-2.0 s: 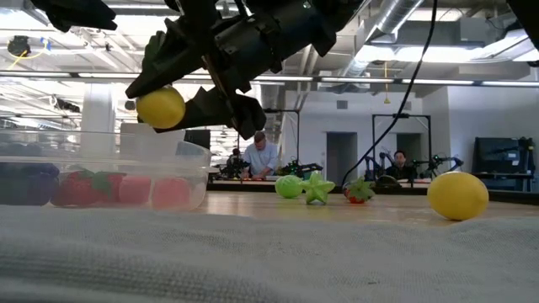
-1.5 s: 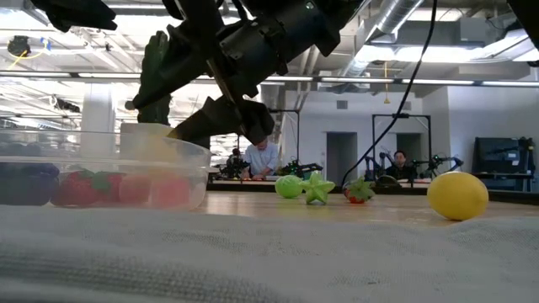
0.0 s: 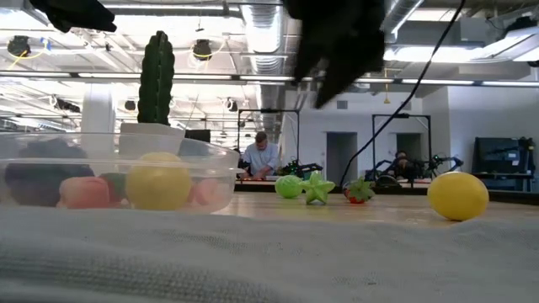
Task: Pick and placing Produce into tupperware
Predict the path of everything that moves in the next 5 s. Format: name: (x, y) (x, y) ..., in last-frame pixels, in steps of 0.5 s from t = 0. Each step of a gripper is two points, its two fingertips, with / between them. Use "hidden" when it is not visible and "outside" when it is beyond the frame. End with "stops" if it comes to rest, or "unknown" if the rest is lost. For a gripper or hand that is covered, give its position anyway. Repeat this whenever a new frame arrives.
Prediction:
yellow lemon: (457, 196) (457, 196) (457, 196) (457, 196) (457, 196) (457, 196) (452, 196) (451, 196) (451, 196) (448, 196) (445, 196)
robot's right gripper: (297, 86)/(319, 108) (420, 113)/(452, 113) (429, 129)/(476, 124) (429, 174)/(482, 171) (434, 185)/(487, 182) (428, 193)/(482, 191) (428, 198)/(481, 197) (422, 197)/(473, 196) (425, 198)/(471, 196) (423, 196)/(467, 196) (419, 196)/(464, 196)

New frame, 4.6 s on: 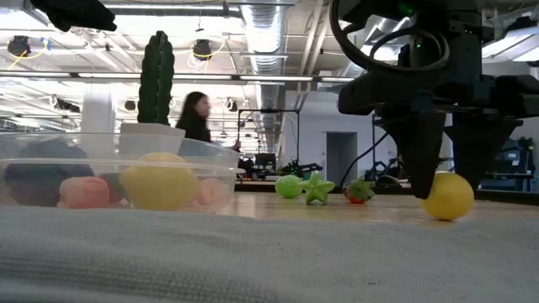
yellow lemon: (447, 196) (445, 196) (422, 195) (411, 187) (367, 137) (281, 73) (232, 73) (179, 98) (140, 108) (138, 107) (134, 152)
robot's right gripper: (421, 196)/(465, 196) (419, 196)/(464, 196) (396, 193)/(440, 197) (393, 191)/(434, 196) (350, 124)/(387, 142) (265, 50)/(293, 87) (220, 42)/(246, 85) (153, 60)/(185, 109) (123, 77)/(158, 127) stops

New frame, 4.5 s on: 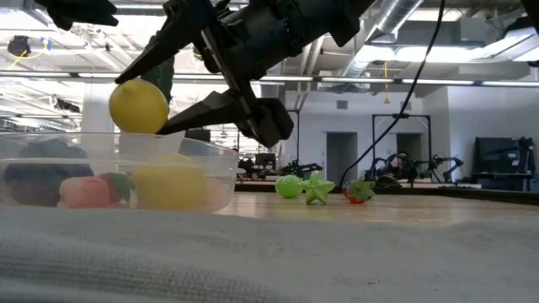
yellow lemon: (138, 107) (134, 152) (130, 179) (128, 179) stops
robot's right gripper: (124, 80)/(160, 129) (122, 76)/(159, 129) (109, 53)/(156, 124) (140, 44)/(177, 104) (211, 76)/(241, 111) (259, 93)/(286, 110) (279, 122)/(295, 127) (308, 136)/(298, 132) (297, 160)/(282, 154) (291, 163)/(282, 158) (290, 170)/(278, 162)

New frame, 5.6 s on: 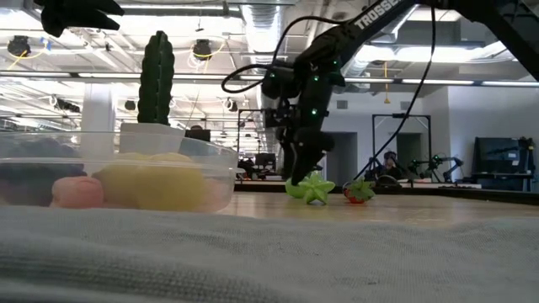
round green cabbage: (298, 187) (299, 187) (299, 187) (299, 187) (299, 187) (299, 187) (298, 186) (295, 179) (292, 173) (286, 158) (265, 119)
robot's right gripper: (294, 184)/(285, 177) (304, 186)/(296, 181) (301, 185)/(293, 181) (303, 189)/(295, 185) (302, 188)/(296, 185) (301, 188)/(296, 185) (301, 188)/(296, 186) (301, 188)/(297, 186) (302, 188)/(298, 186) (287, 155)/(283, 159) (272, 111)/(264, 126)

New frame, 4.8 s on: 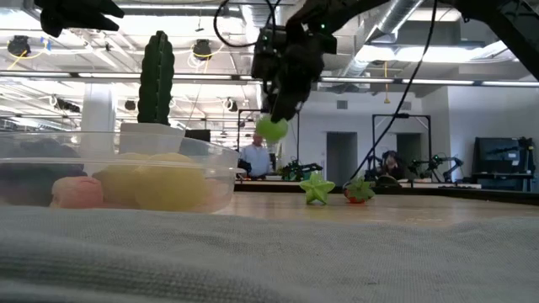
yellow lemon: (125, 180) (125, 180) (125, 180) (125, 180) (125, 180) (125, 180) (125, 180) (125, 180) (125, 180) (123, 182) (142, 180)
round green cabbage: (272, 128) (250, 102) (207, 63) (187, 48) (174, 39) (177, 69) (176, 70) (172, 62) (170, 62) (142, 123) (139, 133)
robot's left gripper: (119, 27)/(124, 16) (120, 26)/(124, 17) (119, 28)/(122, 21) (119, 28)/(122, 21) (118, 30)/(122, 21) (116, 35)/(120, 24) (116, 36)/(119, 24) (111, 42)/(112, 32) (108, 46)/(107, 38) stops
robot's right gripper: (275, 120)/(268, 132) (258, 93)/(249, 113) (209, 47)/(203, 77) (178, 16)/(180, 55) (171, 17)/(180, 56) (172, 53)/(192, 90) (164, 49)/(195, 87) (155, 38)/(193, 80) (156, 38)/(197, 81) (123, 106)/(176, 146) (117, 111)/(169, 149)

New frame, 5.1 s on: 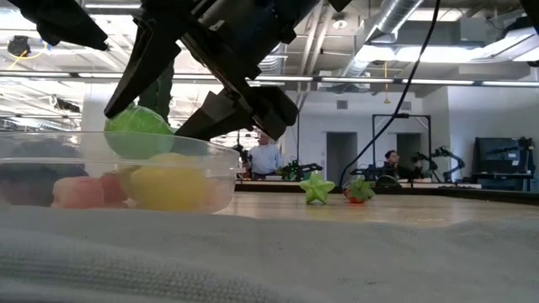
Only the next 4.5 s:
round green cabbage: (139, 133) (131, 149) (120, 178) stops
robot's right gripper: (116, 111)/(169, 149) (113, 110)/(166, 151) (104, 103)/(171, 154) (124, 68)/(179, 120) (241, 82)/(277, 106) (289, 123)/(328, 128) (288, 136)/(328, 140) (296, 143)/(335, 146) (299, 166)/(342, 170) (297, 173)/(341, 178)

